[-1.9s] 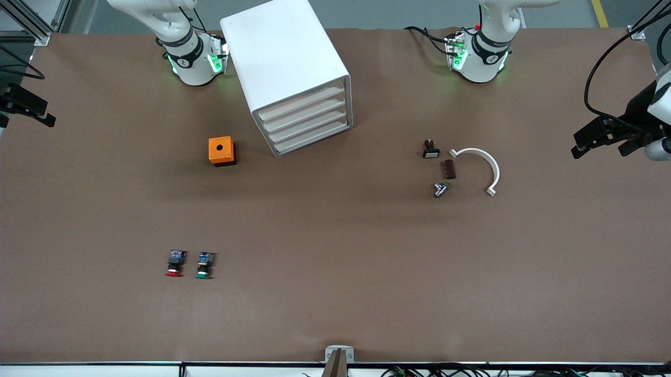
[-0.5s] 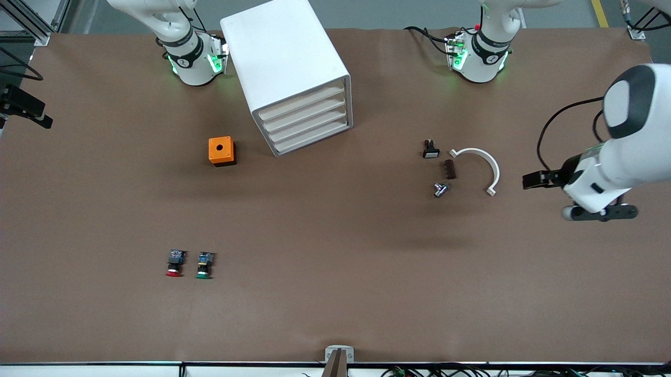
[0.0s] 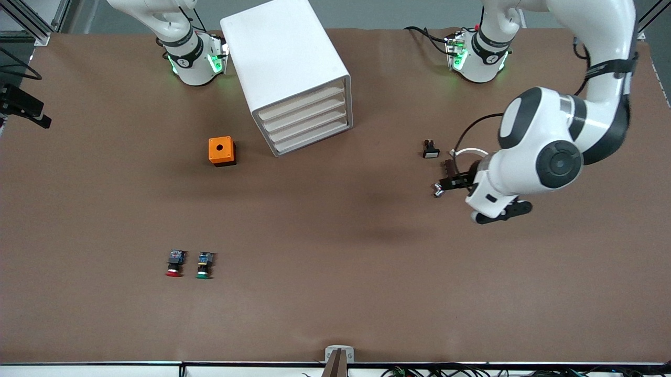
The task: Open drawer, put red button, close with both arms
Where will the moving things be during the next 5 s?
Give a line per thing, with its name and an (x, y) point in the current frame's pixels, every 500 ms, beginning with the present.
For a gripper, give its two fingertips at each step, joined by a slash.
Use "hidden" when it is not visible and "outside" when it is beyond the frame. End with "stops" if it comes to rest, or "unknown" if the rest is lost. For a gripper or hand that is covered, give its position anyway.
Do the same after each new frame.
red push button: (175, 263) (175, 263) (175, 263) (175, 263) (174, 263) (174, 263) (172, 258) (175, 239) (209, 200) (265, 164) (304, 145)
white drawer: (290, 75) (290, 75) (290, 75) (290, 75) (290, 75) (290, 75) (290, 75) (290, 75) (298, 94) (309, 118) (314, 130)
robot's left gripper: (445, 183)/(477, 175) (381, 164)/(402, 139) (351, 150)/(359, 124) (341, 139)/(344, 120) (332, 127)/(332, 116) (324, 114)/(323, 104) (320, 104)/(318, 98) (319, 102)/(319, 100) (323, 115)/(323, 113) (336, 136)/(335, 134) (343, 146)/(343, 142)
robot's right gripper: (3, 125)/(48, 125) (40, 170)/(80, 169) (91, 228)/(124, 231) (156, 257)/(184, 260) (160, 259)/(187, 262) (166, 258)/(186, 261) (170, 255)/(182, 257) (172, 231)/(183, 237) (207, 192)/(218, 200) (274, 150)/(283, 160) (311, 137)/(319, 147)

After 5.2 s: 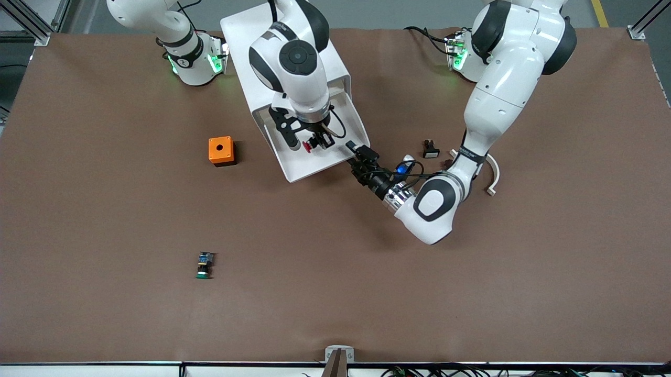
red push button: (313, 140) (325, 136) (329, 133) (329, 134) (329, 134) (329, 134) hidden hidden hidden hidden hidden
white drawer: (315, 131) (315, 131) (315, 131) (315, 131) (315, 131) (315, 131) (314, 129) (308, 117) (299, 97) (291, 78) (290, 75)
robot's left gripper: (344, 153)/(346, 142) (351, 175)/(362, 151) (364, 193)/(381, 168) (361, 210)/(383, 189) (347, 215)/(375, 201) (329, 198)/(357, 188) (318, 182)/(346, 173) (307, 163)/(335, 154) (297, 147)/(323, 135) (291, 133)/(316, 121) (291, 131)/(315, 118)
robot's right gripper: (318, 135)/(325, 145) (330, 130)/(336, 141) (332, 122)/(341, 140) (283, 142)/(303, 166) (168, 173)/(202, 187) (66, 178)/(104, 178) (51, 176)/(90, 176) (46, 176)/(86, 176) (27, 171)/(70, 172) (16, 140)/(60, 140) (14, 137)/(58, 137)

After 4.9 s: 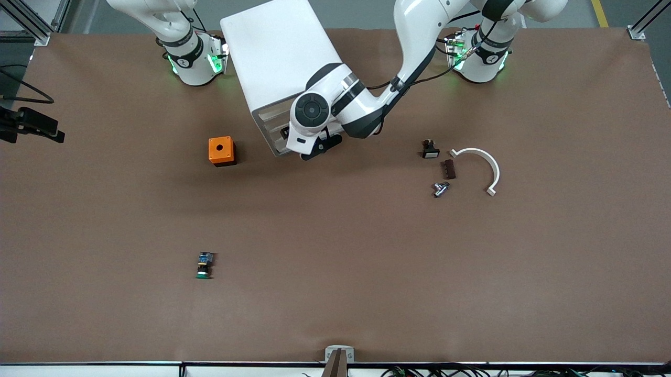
robot's left gripper: (291, 131)/(315, 118) (292, 134)/(316, 120) (313, 169)/(339, 152) (382, 175)/(412, 157) (474, 156)/(510, 145) (530, 151)/(569, 145) (552, 135)/(592, 132) (551, 119)/(589, 117) (572, 139)/(612, 135) (574, 157)/(615, 153) (583, 153)/(626, 150)

